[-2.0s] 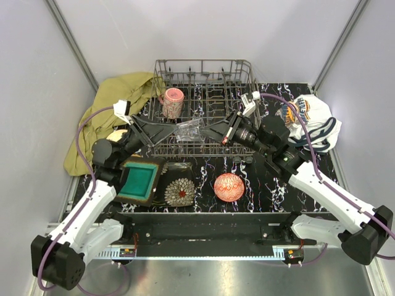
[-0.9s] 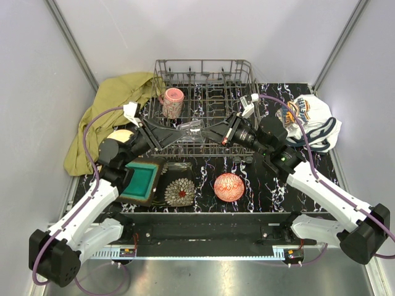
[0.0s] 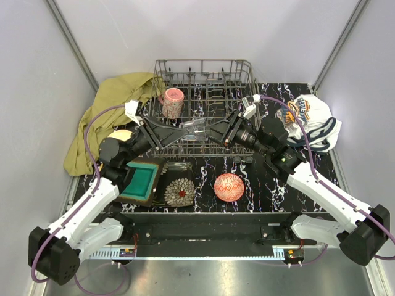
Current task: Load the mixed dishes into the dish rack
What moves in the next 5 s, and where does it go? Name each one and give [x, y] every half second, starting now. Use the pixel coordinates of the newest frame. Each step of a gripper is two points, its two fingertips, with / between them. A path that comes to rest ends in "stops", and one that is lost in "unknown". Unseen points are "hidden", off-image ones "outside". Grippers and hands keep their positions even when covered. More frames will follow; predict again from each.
clear drinking glass: [193, 129] [195, 129] [193, 115] [175, 83] [168, 97] [164, 109] [165, 114] [165, 118] stops
robot's left gripper: [189, 129]/[187, 130] [190, 127]/[189, 128] [185, 113]/[188, 114] [162, 80]/[172, 82] [156, 101]/[168, 104] [159, 103]/[170, 106] [160, 109]/[171, 113] [158, 113]/[168, 116] [160, 114]/[170, 117] [161, 114]/[171, 117] [158, 120]/[173, 124]
robot's right gripper: [200, 129]/[202, 133] [214, 121]/[217, 126] [233, 124]/[236, 128] [238, 138]/[242, 143] [239, 140]/[245, 146] [240, 143]/[246, 148] stops

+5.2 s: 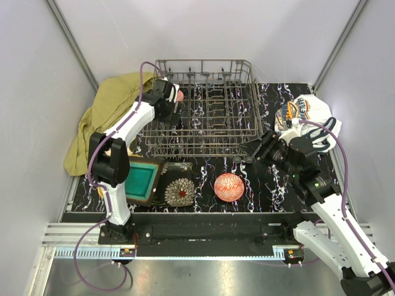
orange patterned bowl: [229, 187] [229, 187] [229, 187] [229, 187] [229, 187] [229, 187] [229, 187] [228, 179] [226, 170] [225, 161] [224, 152]
robot's left gripper: [158, 120]/[174, 124] [154, 112]/[173, 116] [151, 92]/[173, 95] [152, 106]/[172, 109] [154, 115]/[173, 117] [152, 117]/[172, 120] [152, 120]/[172, 123] [153, 121]/[172, 124] [154, 120]/[173, 123] [170, 119]/[183, 122] [182, 126]/[183, 129]
robot's right gripper: [239, 145]/[247, 150] [240, 145]/[248, 150] [241, 149]/[250, 154] [244, 164]/[254, 169] [235, 194]/[246, 199] [236, 191]/[242, 195] [238, 194]/[242, 197] [240, 196]/[240, 196] [243, 189]/[243, 189] [248, 170]/[248, 170] [230, 151]/[230, 151]

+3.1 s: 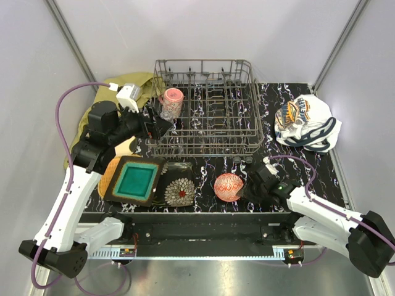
orange patterned bowl: [229, 187] [228, 178] [226, 169] [225, 160] [224, 151] [222, 142] [221, 133] [220, 123] [218, 114] [217, 105] [216, 96]
robot's left gripper: [153, 120]/[172, 123] [153, 121]/[172, 124] [155, 119]/[173, 122] [172, 120]/[183, 122] [182, 126]/[183, 130] [181, 127]/[180, 133] [183, 128]/[182, 136] [178, 130]/[181, 139] [178, 133]/[183, 141] [182, 131]/[189, 136] [179, 124]/[187, 126]
robot's right gripper: [238, 194]/[242, 197] [240, 196]/[240, 196] [244, 188]/[244, 188] [247, 168]/[247, 168] [229, 150]/[229, 150] [226, 147]/[226, 147] [220, 136]/[220, 136] [230, 107]/[230, 107] [238, 92]/[238, 92] [234, 77]/[234, 77] [237, 77]/[237, 77]

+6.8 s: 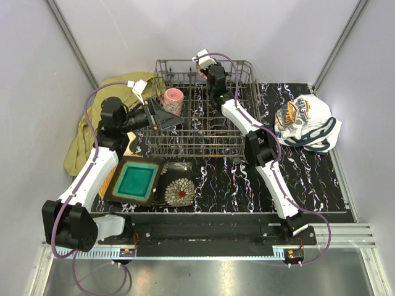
orange patterned bowl: [208, 70] [212, 78] [214, 85] [214, 87] stops
robot's right gripper: [218, 64]/[218, 64] [219, 70]/[220, 70] [219, 75]/[222, 72] [219, 80]/[222, 76] [219, 82]/[223, 77] [219, 68]/[226, 63] [220, 63]/[230, 58] [230, 70]/[238, 68] [223, 81]/[230, 80] [222, 88]/[230, 87] [221, 93]/[229, 92]

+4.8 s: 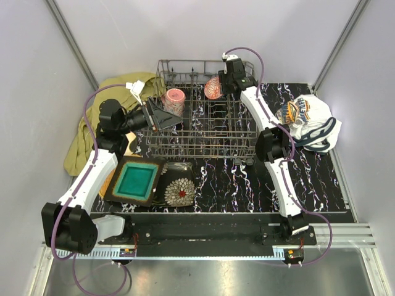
orange patterned bowl: [215, 88] [214, 90] [213, 90] [213, 86] [211, 84] [211, 81] [219, 74] [218, 79] [217, 87] [216, 91] [216, 92]
robot's right gripper: [221, 90]/[230, 89] [223, 92]/[227, 92] [225, 91]/[225, 91] [224, 87]/[224, 87] [221, 82]/[221, 82] [221, 75]/[221, 75] [226, 71]/[226, 71] [223, 75]/[223, 75] [220, 81]/[220, 81] stops

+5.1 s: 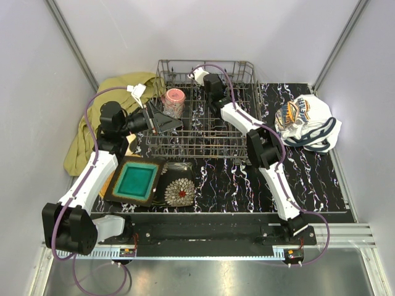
robot's right gripper: [219, 83]/[220, 82] [223, 84]/[224, 83] [226, 81]/[229, 79] [225, 84]/[230, 81] [223, 82]/[229, 79] [221, 89]/[226, 87] [224, 94]/[226, 93] stops

